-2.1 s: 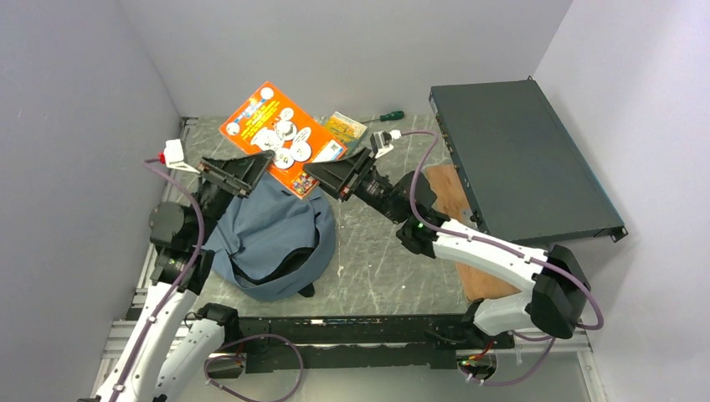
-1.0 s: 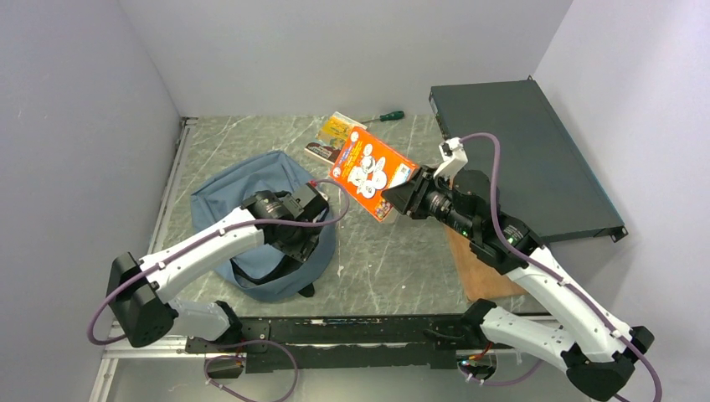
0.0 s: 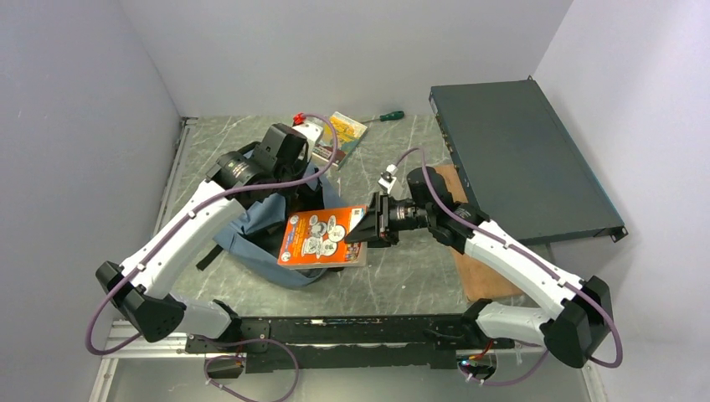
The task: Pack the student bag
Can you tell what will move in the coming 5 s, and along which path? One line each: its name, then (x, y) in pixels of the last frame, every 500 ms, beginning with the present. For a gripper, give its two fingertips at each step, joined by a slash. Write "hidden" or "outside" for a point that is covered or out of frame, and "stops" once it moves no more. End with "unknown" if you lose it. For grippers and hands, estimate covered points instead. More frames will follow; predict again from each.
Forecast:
robot's left gripper: (292, 182)/(292, 182) (297, 197)/(297, 197) (307, 194)/(307, 194) (302, 196)/(302, 196) (301, 197)/(301, 197) (303, 200)/(303, 200) (301, 198)/(301, 198) (294, 216)/(294, 216) (297, 252)/(297, 252) (296, 184)/(322, 185) (291, 141)/(316, 135)
robot's right gripper: (346, 239)/(350, 243) (344, 233)/(349, 236) (311, 216)/(315, 218) (296, 219)/(313, 226) (308, 234)/(323, 238) (305, 232)/(316, 236) (281, 225)/(289, 226) (304, 222)/(325, 215) (330, 221)/(349, 215) (312, 241)/(326, 237) (334, 216)/(352, 210)

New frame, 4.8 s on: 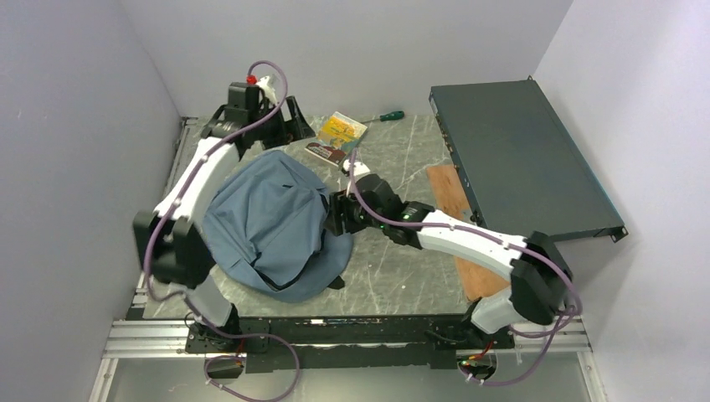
yellow paperback book: (336, 139) (336, 139) (338, 139) (343, 141) (341, 158) (341, 164) (339, 165) (339, 164) (341, 162) (340, 152) (325, 133)
robot's left gripper: (290, 141)/(315, 134) (294, 132)/(318, 127) (312, 149)/(320, 145) (324, 152)/(324, 152) (336, 167)/(336, 167) (344, 182)/(344, 182) (305, 158)/(327, 151) (316, 166)/(333, 160) (335, 165)/(335, 165) (342, 157)/(342, 157) (331, 126)/(331, 126)
robot's right gripper: (325, 224)/(342, 218) (343, 218)/(361, 213) (349, 219)/(367, 214) (357, 218)/(377, 211) (358, 204)/(380, 189) (344, 202)/(364, 190) (349, 186)/(359, 183) (354, 186)/(357, 185) (351, 187)/(358, 185) (351, 188)/(372, 179) (346, 174)/(372, 174)

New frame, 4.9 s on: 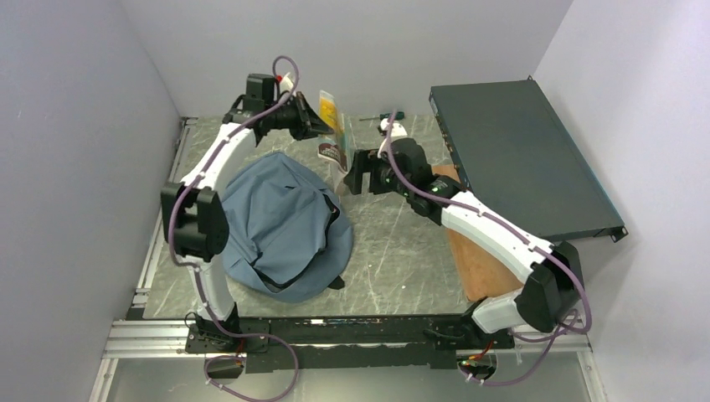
yellow paperback book: (335, 138) (295, 120) (296, 191) (296, 212) (296, 215) (297, 217) (321, 198) (324, 193) (322, 191) (317, 187) (305, 173)
robot's left gripper: (334, 131)/(334, 131) (290, 112)/(290, 112) (290, 182)/(290, 182) (283, 213)/(283, 213) (284, 217)/(284, 217) (246, 226)/(273, 215) (275, 192)/(294, 193) (298, 188)/(302, 194) (313, 189)/(307, 193) (309, 187)/(307, 187) (295, 171)/(294, 169)
robot's right gripper: (346, 179)/(374, 176) (333, 159)/(354, 162) (311, 183)/(326, 188) (309, 201)/(325, 207) (308, 199)/(323, 202) (312, 194)/(315, 195) (337, 168)/(339, 169) (339, 158)/(338, 160) (336, 154)/(335, 156) (335, 156)/(333, 163) (323, 177)/(320, 184)

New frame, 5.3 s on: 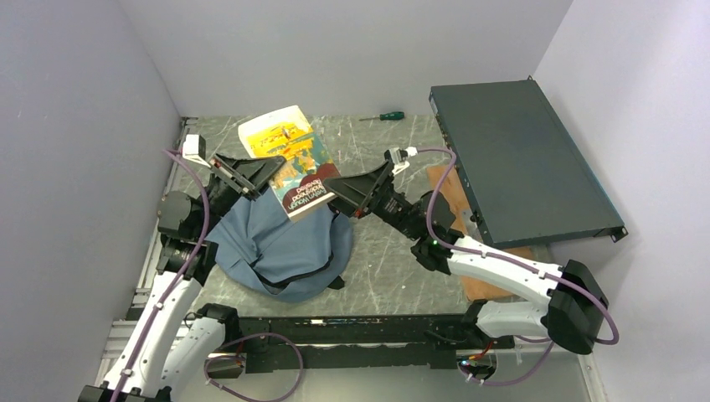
yellow paperback book: (292, 163) (322, 148) (351, 134) (348, 150) (346, 135) (336, 125) (332, 119) (328, 129) (331, 146) (330, 155) (328, 163)
robot's left gripper: (284, 159)/(283, 157) (280, 156)/(279, 153) (250, 201)/(272, 185) (292, 232)/(317, 233) (314, 174)/(317, 168) (330, 154)/(320, 143) (322, 145)/(311, 138) (318, 139)/(308, 131) (305, 142)/(301, 130) (305, 150)/(306, 148) (299, 164)/(300, 161)
robot's right gripper: (324, 179)/(319, 188) (305, 172)/(303, 176) (362, 145)/(362, 150) (364, 159)/(363, 165) (363, 140)/(363, 145) (352, 134)/(350, 139) (348, 131)/(346, 137) (341, 143)/(339, 148) (347, 157)/(346, 161) (344, 168)/(346, 171) (337, 179)/(341, 180)

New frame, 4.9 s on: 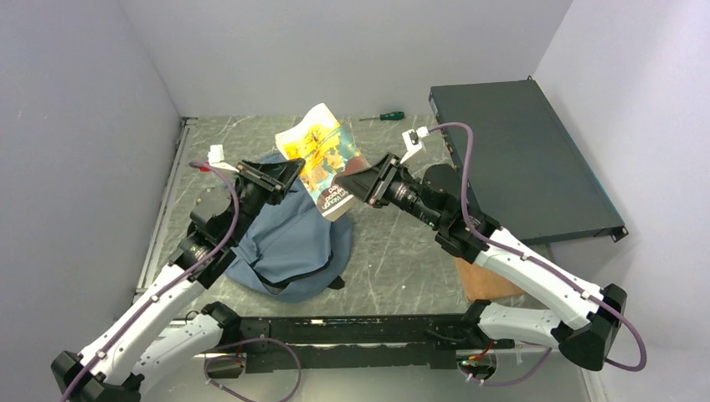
yellow paperback book: (325, 162) (349, 171) (370, 178) (379, 186) (367, 211) (344, 219) (318, 223) (294, 226) (285, 219) (277, 212) (280, 229)
robot's left gripper: (300, 161)/(301, 159) (289, 211)/(311, 197) (318, 253)/(346, 275) (308, 248)/(324, 264) (291, 215)/(291, 215) (288, 203)/(288, 203) stops
robot's right gripper: (339, 178)/(342, 179) (361, 184)/(367, 184) (384, 190)/(389, 189) (393, 199)/(399, 198) (387, 216)/(392, 216) (357, 238)/(360, 240) (333, 243)/(337, 244) (301, 223)/(305, 226) (294, 213)/(296, 216) (280, 202)/(284, 206) (299, 220)/(314, 228)

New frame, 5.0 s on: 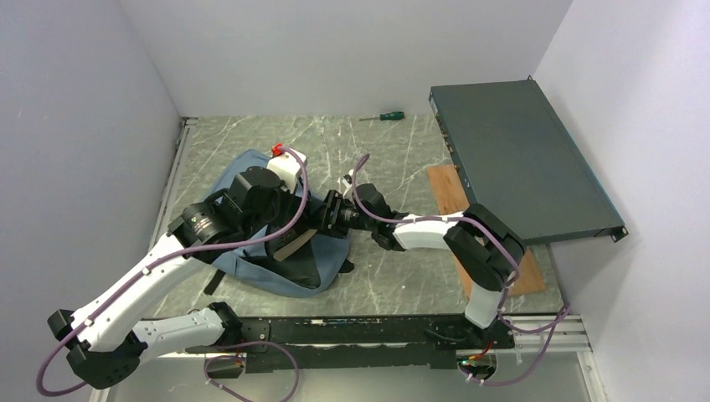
robot's left gripper: (289, 200)/(289, 200) (290, 202)/(290, 202) (289, 202)/(289, 202) (297, 215)/(297, 215) (298, 247)/(298, 247) (284, 244)/(284, 244) (289, 242)/(289, 242) (290, 246)/(290, 246) (290, 247)/(290, 247) (291, 247)/(291, 247) (284, 253)/(284, 253)
robot's right gripper: (302, 224)/(312, 229) (291, 225)/(293, 226) (285, 216)/(296, 220) (324, 227)/(345, 220) (322, 224)/(339, 215) (339, 237)/(340, 237) (328, 220)/(345, 214) (324, 201)/(335, 199) (328, 204)/(329, 204) (338, 207)/(338, 207) (333, 205)/(340, 203)

